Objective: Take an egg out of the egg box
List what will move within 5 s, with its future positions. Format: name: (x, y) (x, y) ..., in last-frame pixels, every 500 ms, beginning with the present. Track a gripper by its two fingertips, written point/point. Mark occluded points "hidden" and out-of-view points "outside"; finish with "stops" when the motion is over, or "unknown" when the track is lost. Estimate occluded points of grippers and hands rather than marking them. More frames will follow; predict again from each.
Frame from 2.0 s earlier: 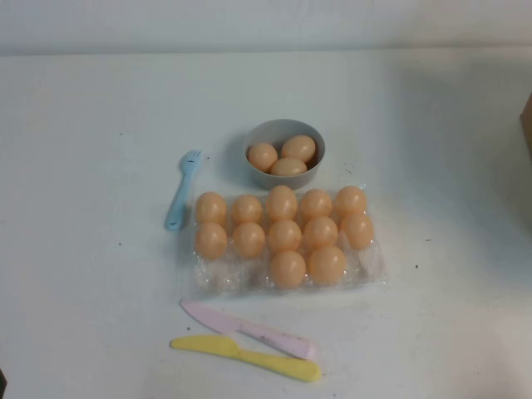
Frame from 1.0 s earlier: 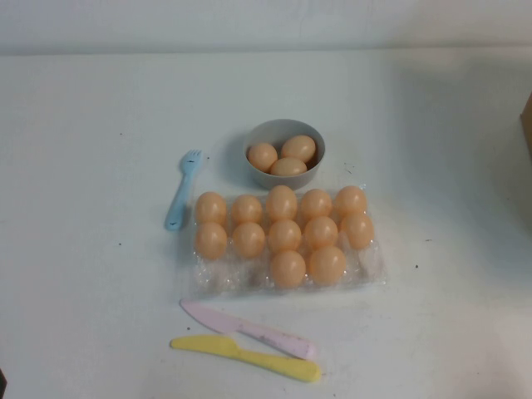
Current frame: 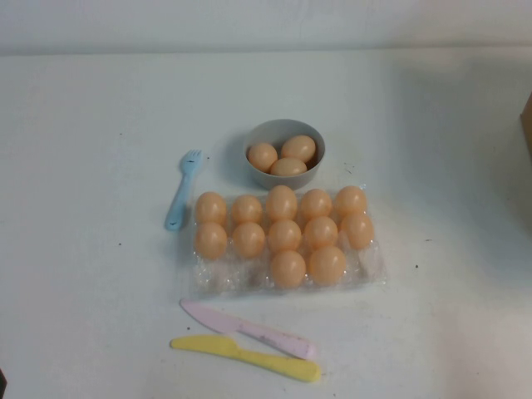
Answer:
brown egg: (357, 230) (357, 230) (357, 230) (357, 230) (357, 230) (357, 230) (358, 230) (358, 230) (359, 230) (358, 236) (338, 156)
robot's right gripper: outside outside outside outside (502, 250)/(502, 250) (434, 198)/(436, 197) (349, 217)/(374, 204) (351, 223)/(378, 211) (341, 223)/(366, 214) (344, 234)/(366, 225) (326, 155)/(349, 146)

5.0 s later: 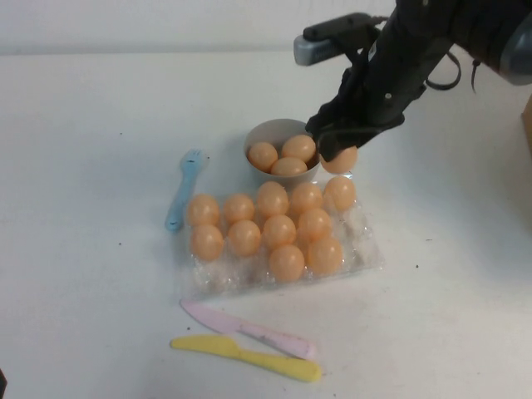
brown egg: (338, 156) (297, 140) (273, 131) stops
robot's right gripper: (326, 155)/(349, 146) (268, 107)/(289, 99) (269, 124)/(289, 116) (271, 113)/(287, 107) (310, 8)/(311, 8) (492, 15)/(492, 15) (494, 151)/(494, 151) outside outside outside outside

